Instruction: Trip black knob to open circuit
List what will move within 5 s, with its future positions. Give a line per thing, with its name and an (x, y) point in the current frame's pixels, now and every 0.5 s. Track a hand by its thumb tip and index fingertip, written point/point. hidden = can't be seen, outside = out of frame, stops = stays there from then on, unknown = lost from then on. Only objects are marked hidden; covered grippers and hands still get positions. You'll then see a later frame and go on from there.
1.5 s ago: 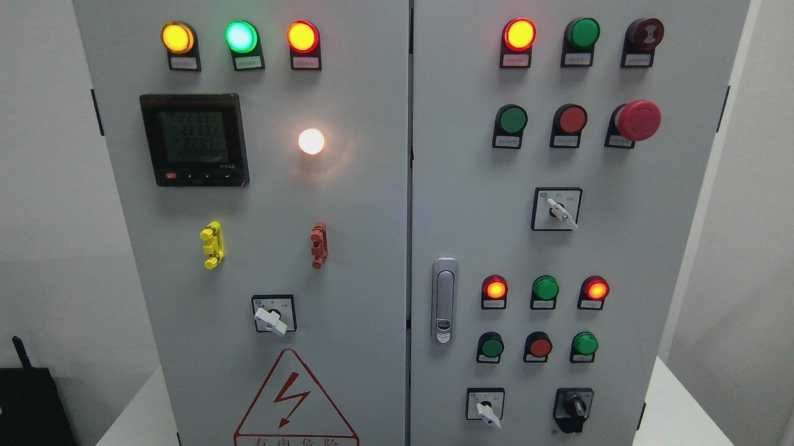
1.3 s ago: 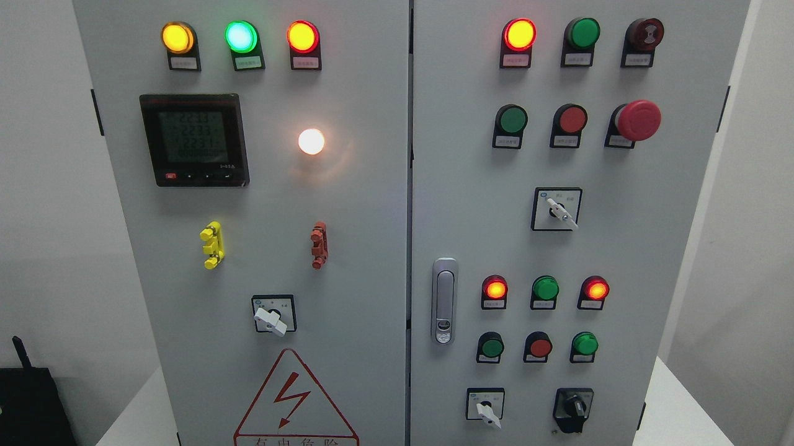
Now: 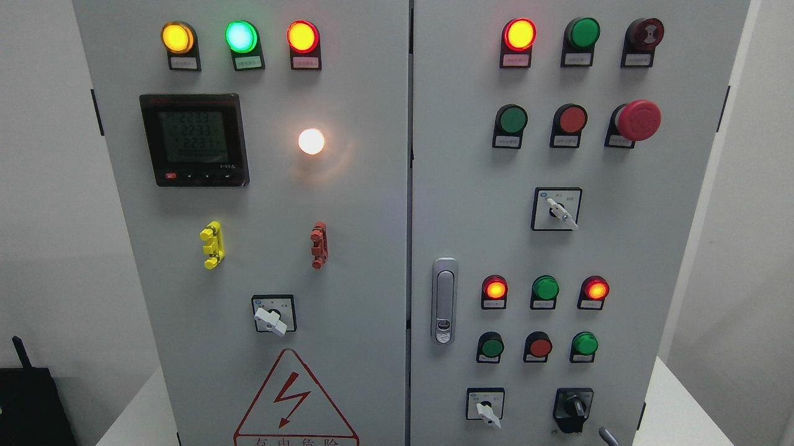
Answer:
robot hand: (594, 445)/(603, 431) (591, 445)/(598, 425) (582, 445)/(588, 424) (578, 445)/(584, 426) (578, 445)/(584, 426) (577, 445)/(583, 426) (575, 445)/(582, 426) stops

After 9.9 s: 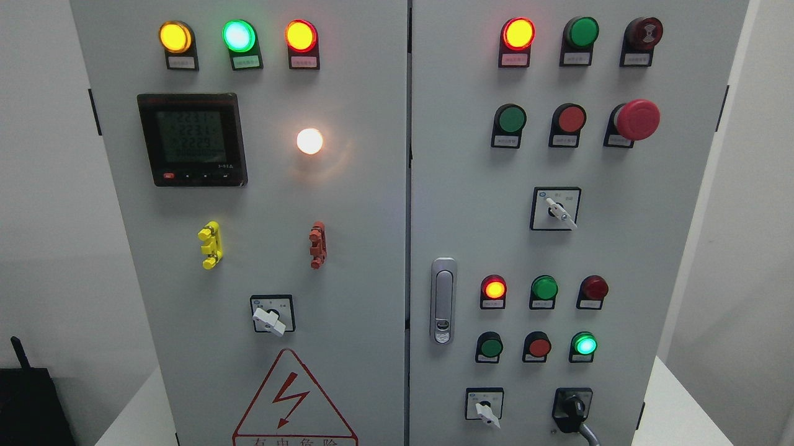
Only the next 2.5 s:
robot hand: (576, 445)/(582, 427) (582, 445)/(588, 425) (589, 445)/(595, 427) (587, 445)/(593, 441) outside outside

